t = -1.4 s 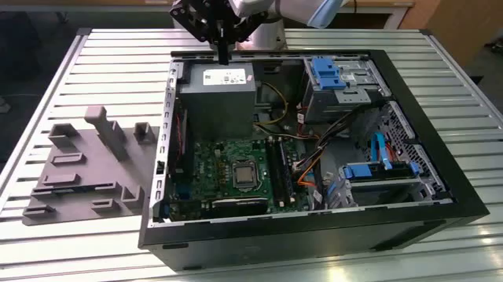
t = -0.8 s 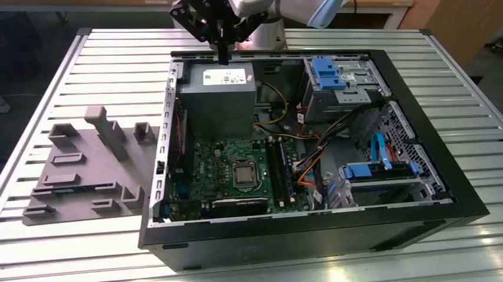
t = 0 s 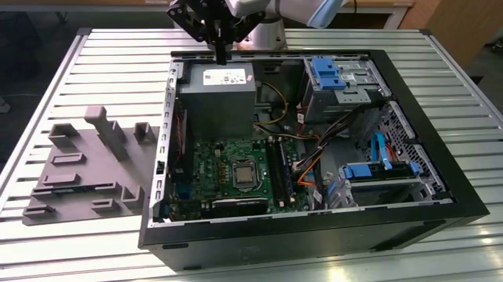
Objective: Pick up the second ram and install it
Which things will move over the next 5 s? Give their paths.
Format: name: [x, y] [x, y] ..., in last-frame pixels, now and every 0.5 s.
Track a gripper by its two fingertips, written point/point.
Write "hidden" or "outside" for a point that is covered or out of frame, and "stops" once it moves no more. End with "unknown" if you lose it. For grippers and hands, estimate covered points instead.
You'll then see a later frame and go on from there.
gripper: [221, 63]/[221, 63] [220, 63]/[219, 63] [217, 63]/[217, 63] [215, 63]/[215, 63] [213, 63]/[212, 63] [211, 63]/[210, 63] [209, 63]/[209, 63] [207, 63]/[207, 63] [205, 64]/[205, 64] stops

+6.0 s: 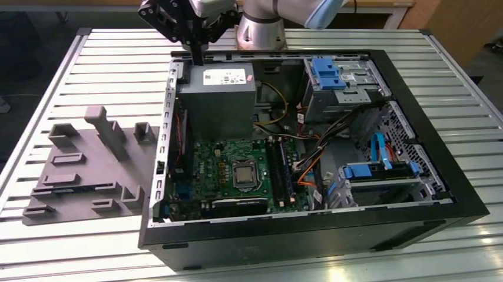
gripper: [199, 64]/[198, 64] [197, 64]/[197, 64] [195, 64]/[195, 64] [193, 64]/[193, 64] [192, 64]/[191, 64] [190, 64]/[190, 64] [188, 64]/[188, 64] [187, 64]/[186, 64] [185, 64]/[184, 64] stops

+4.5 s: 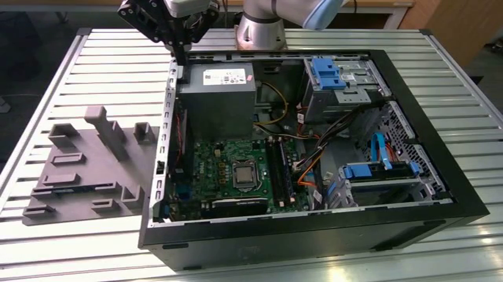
gripper: [183, 64]/[182, 64] [181, 64]/[181, 64] [180, 64]/[179, 64] [178, 64]/[178, 64] [176, 65]/[176, 65] [175, 65]/[174, 65] [173, 65]/[173, 65] [171, 65]/[171, 65] [170, 65]/[169, 65] stops

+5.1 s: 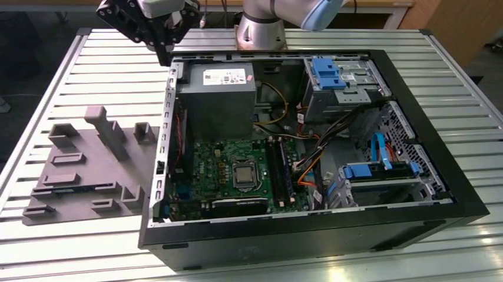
gripper: [166, 65]/[165, 65] [164, 65]/[163, 65] [160, 65]/[160, 65] [156, 66]/[155, 66] [152, 66]/[151, 66] [148, 67]/[147, 67] [145, 67]/[144, 67] [141, 67]/[141, 67] [138, 67]/[138, 67] [136, 68]/[135, 68] [133, 68]/[133, 68]

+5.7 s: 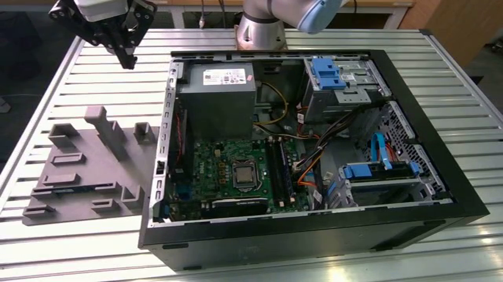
gripper: [129, 68]/[129, 68] [126, 68]/[126, 68] [123, 68]/[123, 68] [121, 69]/[120, 69] [118, 69]/[117, 69] [115, 69]/[115, 69] [113, 69]/[112, 69] [110, 69]/[110, 69] [108, 69]/[108, 69] [105, 70]/[105, 70] [103, 70]/[102, 70]

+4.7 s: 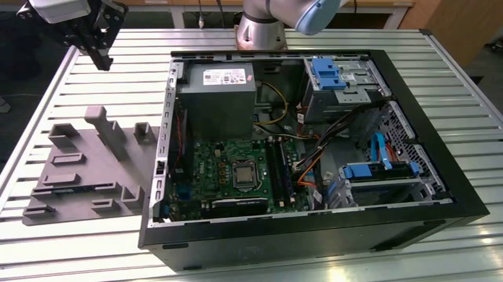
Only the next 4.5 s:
gripper: [104, 70]/[104, 70] [102, 70]/[101, 70] [99, 70]/[99, 70] [97, 70]/[97, 70] [95, 70]/[95, 70] [93, 70]/[93, 70] [91, 71]/[91, 71] [89, 72]/[89, 72] [88, 74]/[87, 74] [86, 75]/[86, 75]

